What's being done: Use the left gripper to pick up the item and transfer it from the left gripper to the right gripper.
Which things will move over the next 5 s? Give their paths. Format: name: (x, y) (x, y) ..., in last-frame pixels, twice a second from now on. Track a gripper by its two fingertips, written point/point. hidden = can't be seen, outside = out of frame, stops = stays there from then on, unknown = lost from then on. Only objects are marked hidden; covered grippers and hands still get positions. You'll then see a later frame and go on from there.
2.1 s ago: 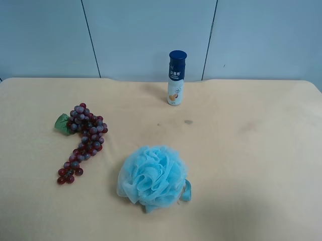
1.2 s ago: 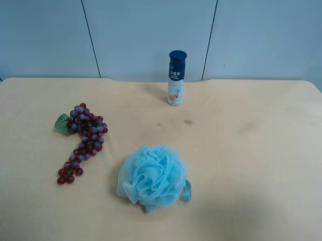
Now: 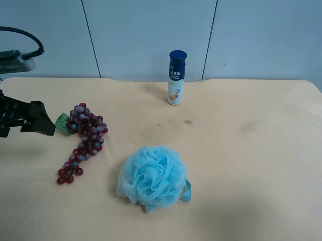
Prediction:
bunch of purple grapes: (83, 138) (83, 138) (83, 138) (83, 138) (83, 138) (84, 137) (77, 135) (57, 134) (54, 127) (71, 116) (120, 114)
left gripper: (54, 134)/(28, 126) (73, 146)/(48, 135) (85, 150)/(59, 139) (93, 156)/(66, 144) (93, 160)/(73, 151) (88, 159)/(79, 153) (75, 146)/(69, 141) (50, 129)/(46, 123) (43, 115)/(39, 107) (61, 104)/(56, 95) (105, 101)/(99, 92)

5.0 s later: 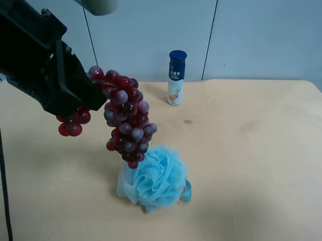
bunch of purple grapes: (120, 114) (134, 106) (139, 95) (132, 93) (135, 94) (136, 95) (133, 96) (133, 97) (127, 91) (125, 105) (120, 118)
left gripper: (105, 101)/(99, 92) (121, 87)/(114, 78) (123, 73)/(116, 64) (123, 74)/(116, 65) (121, 76)/(115, 66) (121, 76)/(114, 66) (121, 77)/(115, 67) (124, 80)/(118, 70) (126, 78)/(119, 67) (138, 98)/(113, 45) (106, 88)/(80, 32)
right gripper: outside outside outside outside outside (169, 139)/(194, 92) (132, 132)/(160, 86) (115, 126)/(139, 87) (112, 111)/(123, 95) (112, 111)/(121, 99) (112, 111)/(121, 99)

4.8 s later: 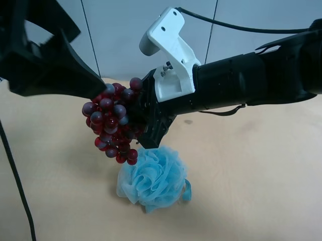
bunch of purple grapes: (121, 117) (120, 118) (119, 118) (121, 117) (125, 116) (126, 115) (128, 114) (145, 94) (192, 114) (261, 117) (246, 123)
right gripper: (112, 111)/(121, 99) (112, 111)/(121, 99) (112, 111)/(121, 99) (113, 111)/(122, 99) (116, 111)/(125, 98) (119, 111)/(127, 98) (122, 110)/(129, 98) (142, 99)/(146, 88) (188, 111)/(190, 101) (250, 107)/(250, 98) (235, 114)/(235, 106)

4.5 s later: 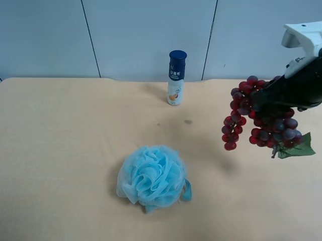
bunch of purple grapes: (264, 117) (245, 123) (227, 130) (214, 132) (210, 131) stops
right gripper: (253, 106)/(253, 98) (235, 114)/(234, 107) (217, 123)/(216, 115) (205, 128)/(213, 120) (225, 113)/(256, 103) (270, 120)/(305, 110) (320, 152)/(321, 141) outside outside outside outside

